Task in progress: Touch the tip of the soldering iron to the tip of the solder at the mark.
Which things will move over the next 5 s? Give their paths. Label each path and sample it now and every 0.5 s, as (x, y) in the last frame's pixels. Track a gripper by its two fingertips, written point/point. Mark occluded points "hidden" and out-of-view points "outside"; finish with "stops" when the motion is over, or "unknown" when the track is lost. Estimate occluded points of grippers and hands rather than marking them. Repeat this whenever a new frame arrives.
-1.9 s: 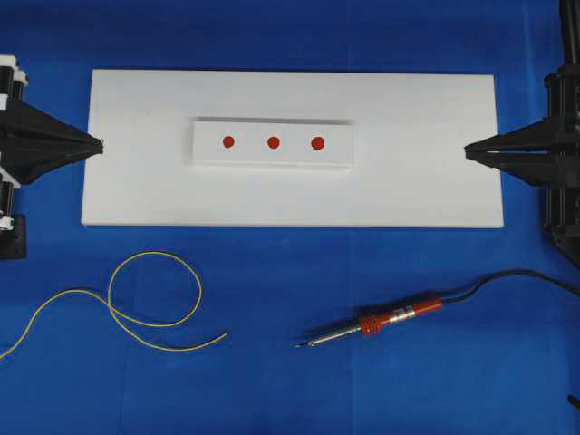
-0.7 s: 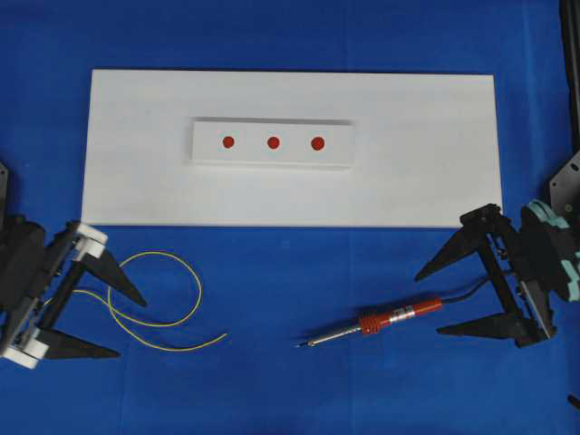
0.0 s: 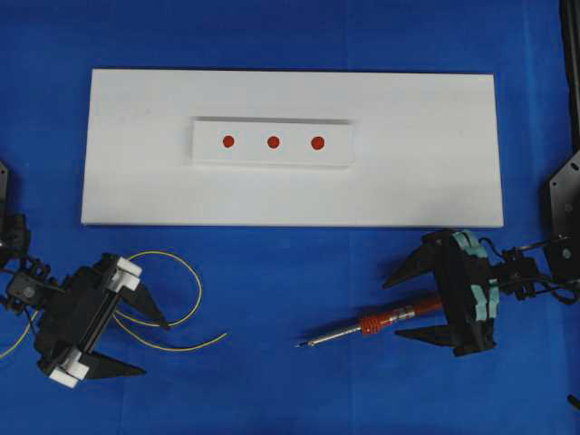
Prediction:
yellow solder wire: (124, 305) (124, 305) (125, 305) (126, 299) (126, 292) (127, 282) (125, 260) (123, 239) (113, 235) stops
red-handled soldering iron: (375, 323) (375, 323) (371, 311) (376, 290) (382, 268) (386, 242) (379, 198) (373, 154) (372, 144) (370, 144) (357, 142)
robot's left gripper: (166, 329)/(136, 380) (168, 340)/(149, 374) (164, 352)/(161, 357) (167, 361)/(165, 367) (164, 352)/(161, 358) (206, 247)/(205, 253) (222, 160)/(222, 165) (223, 154)/(223, 160) (194, 160)/(194, 165) (194, 167)/(195, 172) (188, 170)/(189, 175)
robot's right gripper: (401, 338)/(390, 283) (396, 335)/(388, 290) (388, 318)/(387, 311) (398, 325)/(396, 317) (412, 322)/(410, 314) (399, 235)/(399, 228) (386, 159)/(388, 152) (383, 155)/(386, 148) (384, 155)/(386, 148) (383, 155)/(386, 148) (369, 153)/(372, 146)

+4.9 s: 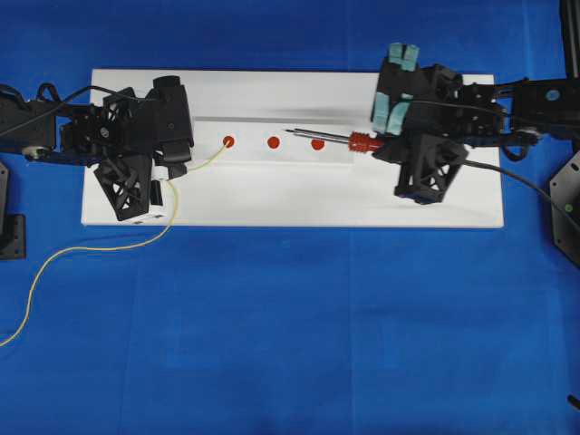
red-handled soldering iron: (364, 142) (327, 140) (319, 142) (311, 145) (304, 148) (304, 148) (304, 148) (304, 148) (304, 148) (304, 148) (332, 144)
robot's left gripper: (188, 170)/(189, 175) (188, 170)/(189, 175) (188, 170)/(189, 175) (188, 170)/(189, 175) (188, 170)/(189, 175) (188, 170)/(189, 175) (189, 169)/(189, 174) (189, 169)/(190, 174) (190, 168)/(191, 173) (166, 165)/(166, 170) (165, 165)/(166, 170)
robot's right gripper: (375, 154)/(377, 147) (338, 149)/(340, 142) (315, 151)/(317, 144) (315, 157)/(317, 151) (316, 157)/(318, 150) (316, 157)/(318, 150) (316, 157)/(318, 150) (316, 157)/(318, 150) (315, 156)/(317, 150) (316, 157)/(318, 150) (339, 152)/(341, 145)

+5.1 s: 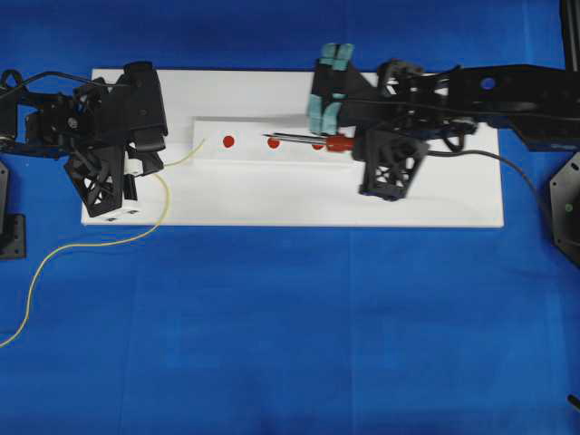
yellow solder wire: (102, 234) (107, 232) (122, 224) (132, 219) stops
red-handled soldering iron: (341, 143) (356, 145) (365, 147) (366, 148) (366, 148) (366, 148) (366, 149) (363, 149) (351, 151) stops
robot's left gripper: (165, 165)/(166, 170) (172, 164)/(173, 169) (230, 169)/(230, 174) (248, 171)/(249, 176) (244, 170)/(245, 175) stops
robot's right gripper: (355, 153)/(358, 146) (375, 156)/(377, 149) (378, 157)/(380, 150) (380, 157)/(382, 150) (379, 157)/(381, 150) (378, 157)/(380, 150) (378, 158)/(381, 151) (375, 159)/(377, 152) (361, 161)/(364, 154) stops

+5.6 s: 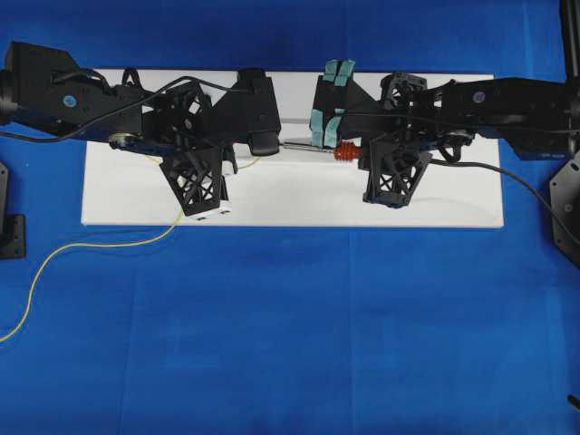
yellow solder wire: (131, 218) (128, 218) (124, 217) (121, 217) (121, 217) (127, 215) (139, 212) (150, 208) stops
red-handled soldering iron: (349, 151) (351, 151) (353, 151) (354, 150) (400, 150) (413, 150) (413, 150) (412, 151) (408, 151) (399, 151) (395, 154)
robot's left gripper: (242, 168)/(243, 173) (242, 168)/(243, 173) (219, 164)/(220, 169) (216, 163)/(217, 168) (217, 163)/(218, 168) (248, 164)/(249, 169) (295, 167)/(296, 172) (296, 165)/(297, 170) (290, 167)/(291, 172) stops
robot's right gripper: (362, 161)/(364, 154) (362, 161)/(364, 154) (362, 161)/(364, 154) (367, 159)/(370, 152) (420, 160)/(422, 153) (427, 158)/(430, 151) (427, 158)/(429, 151) (427, 160)/(429, 153) (424, 161)/(427, 154) (409, 161)/(411, 154) (409, 163)/(411, 156)

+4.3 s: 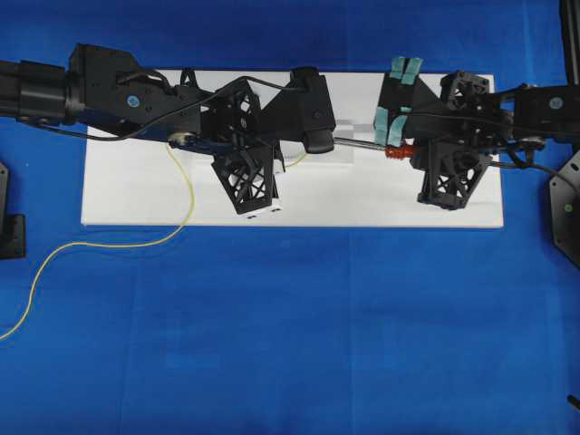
yellow solder wire: (152, 208) (152, 208) (152, 208) (152, 208) (152, 208) (152, 208) (152, 208) (151, 208) (145, 211) (136, 214) (132, 217)
red-handled soldering iron: (401, 150) (395, 153) (395, 154) (395, 154) (395, 154) (395, 154) (395, 154) (395, 154) (398, 153) (402, 151) (423, 148)
robot's left gripper: (290, 167)/(291, 172) (289, 167)/(290, 172) (289, 167)/(290, 172) (290, 170)/(290, 175) (290, 170)/(291, 175) (290, 170)/(291, 175) (290, 170)/(291, 175) (290, 170)/(291, 175) (259, 163)/(260, 168) (247, 162)/(248, 168) (240, 164)/(241, 169)
robot's right gripper: (413, 160)/(415, 153) (409, 162)/(411, 155) (409, 164)/(411, 157) (409, 164)/(411, 157) (409, 164)/(411, 157) (409, 164)/(411, 157) (409, 164)/(411, 157) (409, 163)/(411, 156) (409, 163)/(411, 156) (410, 161)/(412, 154) (442, 159)/(445, 152)

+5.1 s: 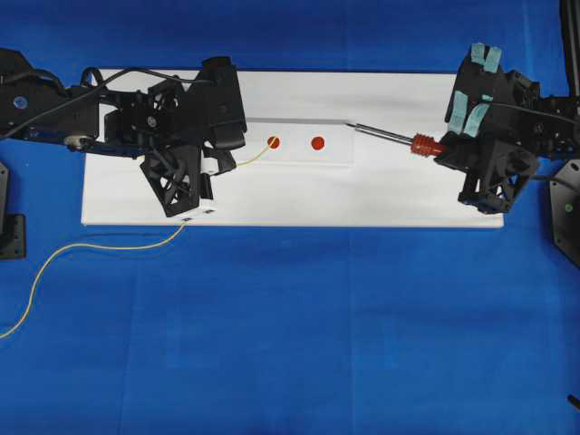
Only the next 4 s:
yellow solder wire: (131, 217) (127, 265) (126, 285) (126, 296) (125, 293) stops
red-handled soldering iron: (428, 147) (399, 250) (386, 289) (377, 312) stops
robot's left gripper: (240, 165)/(240, 170) (208, 264)/(207, 270) (181, 344)/(179, 349) (185, 337)/(179, 354) (188, 315)/(169, 369) (181, 217)/(167, 275) (113, 152)/(105, 212) (77, 154)/(70, 211) (76, 153)/(69, 210)
robot's right gripper: (438, 159)/(441, 153) (413, 262)/(413, 254) (397, 313)/(396, 306) (392, 320)/(391, 311) (398, 346)/(391, 290) (412, 237)/(412, 174) (475, 184)/(482, 122) (476, 210)/(476, 155) (476, 209)/(476, 154)

